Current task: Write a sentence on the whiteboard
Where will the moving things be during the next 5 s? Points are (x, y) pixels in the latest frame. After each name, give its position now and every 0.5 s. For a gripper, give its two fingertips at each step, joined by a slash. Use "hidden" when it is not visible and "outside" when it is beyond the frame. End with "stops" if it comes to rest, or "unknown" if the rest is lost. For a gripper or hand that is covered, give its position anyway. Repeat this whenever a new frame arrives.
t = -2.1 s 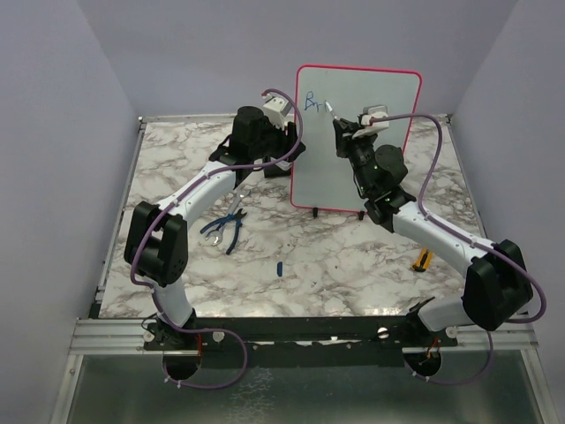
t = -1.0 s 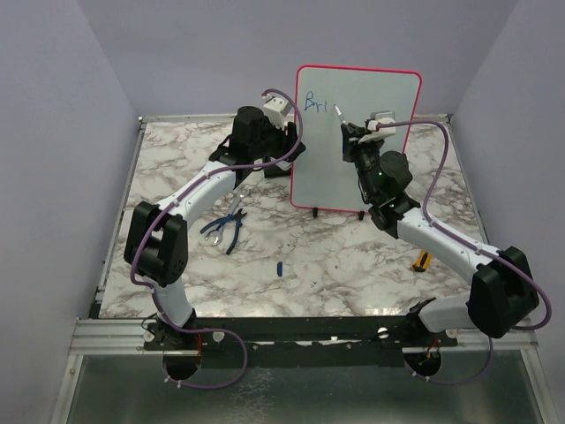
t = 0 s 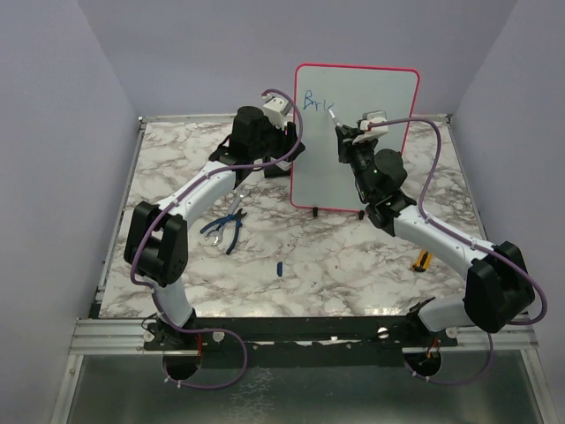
white marker pen: (337, 124) (338, 126) (340, 126) (341, 123) (341, 127) (340, 131) (339, 131) (348, 122) (348, 117) (349, 117) (347, 125)
robot's right gripper: (341, 125)/(342, 125) (341, 127)/(342, 127) (344, 127)/(345, 127) (345, 123)/(346, 123) (345, 126)/(346, 126) (344, 132)/(345, 132) (341, 132)/(343, 131) (351, 124)/(352, 124) (350, 117)/(351, 117) (350, 119)/(351, 118) (349, 127)/(350, 127)

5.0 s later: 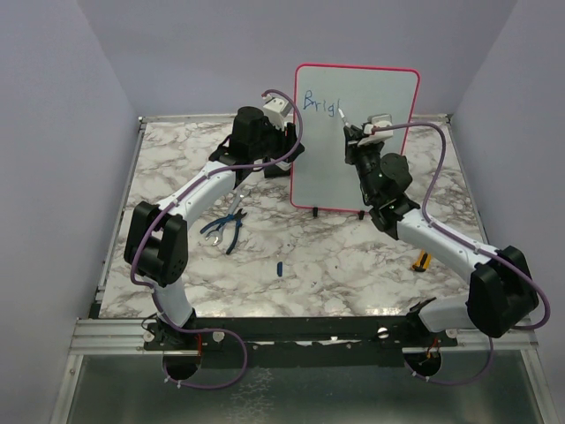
white marker pen: (347, 125) (345, 127) (348, 123) (350, 124) (350, 127) (353, 127) (359, 125) (362, 123) (357, 122) stops
robot's right gripper: (349, 125)/(350, 125) (348, 129)/(350, 129) (351, 124)/(353, 124) (353, 125)/(354, 124) (352, 129)/(353, 129) (353, 128)/(354, 128) (361, 124)/(362, 124) (366, 123)/(367, 123) (358, 123)/(359, 123) (357, 121)/(358, 121) (363, 120)/(364, 120)

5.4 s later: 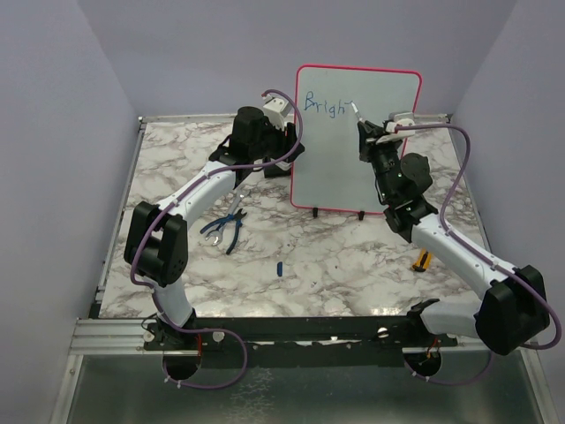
white marker pen: (360, 119) (357, 119) (356, 120) (357, 124) (361, 127) (370, 126) (376, 125) (374, 125) stops
robot's right gripper: (362, 121)/(363, 121) (359, 119)/(360, 119) (359, 119)/(360, 119) (357, 130)/(359, 130) (362, 128)/(363, 128) (373, 127)/(374, 126) (380, 126)/(382, 126) (375, 127)/(376, 127) stops

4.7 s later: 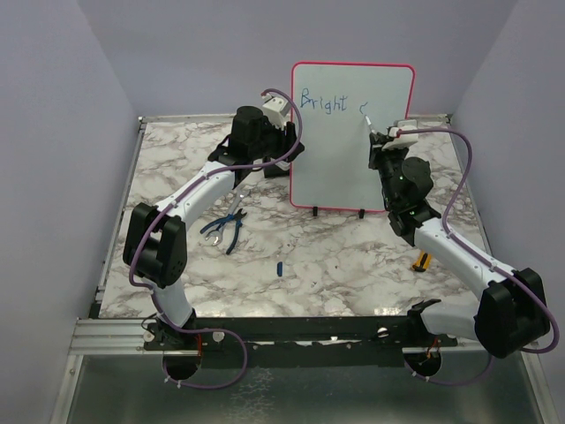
white marker pen: (372, 130) (373, 125) (373, 118) (374, 114) (377, 109) (375, 111) (372, 120) (374, 123) (375, 124) (375, 124) (384, 126)
robot's right gripper: (375, 132)/(376, 132) (375, 126)/(377, 126) (375, 120)/(377, 119) (375, 116)/(377, 116) (378, 111)/(380, 111) (377, 114)/(379, 113) (375, 122)/(376, 122) (377, 125)/(378, 125) (378, 126)/(379, 126) (378, 126)/(379, 126) (385, 127)/(386, 127)

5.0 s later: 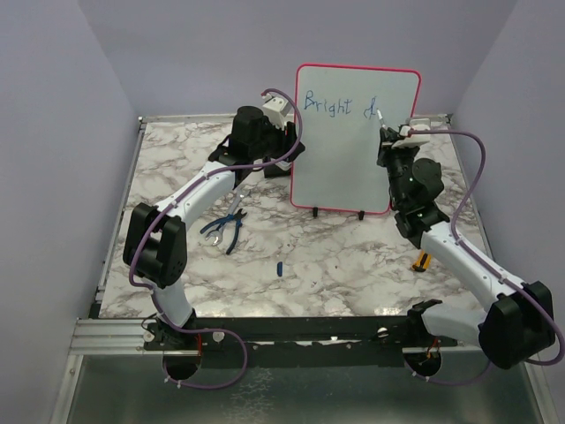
white marker pen: (384, 126) (399, 127) (396, 127) (399, 130) (390, 131) (387, 128) (388, 125) stops
robot's right gripper: (385, 127)/(386, 127) (400, 128)/(402, 128) (397, 129)/(399, 129) (400, 132)/(401, 131) (389, 136)/(391, 136) (390, 126)/(391, 126) stops

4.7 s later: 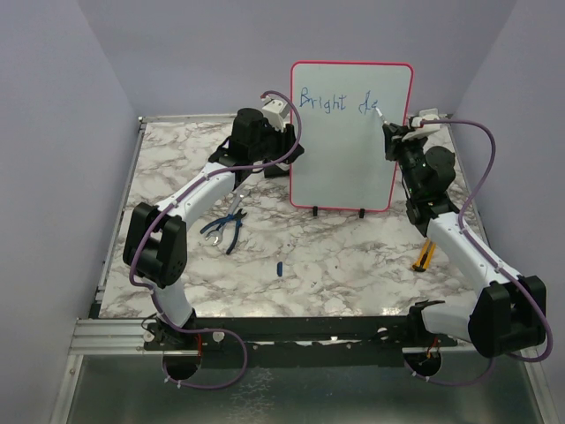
white marker pen: (386, 123) (387, 121) (387, 120) (386, 123) (390, 122) (392, 121) (394, 121) (396, 123) (398, 126) stops
robot's right gripper: (388, 123)/(390, 123) (390, 121)/(391, 121) (390, 120)/(391, 120) (389, 124)/(391, 124) (393, 123)/(394, 123) (394, 122)/(395, 122) (397, 121)/(399, 120) (397, 128)/(399, 128) (402, 128)/(403, 127) stops

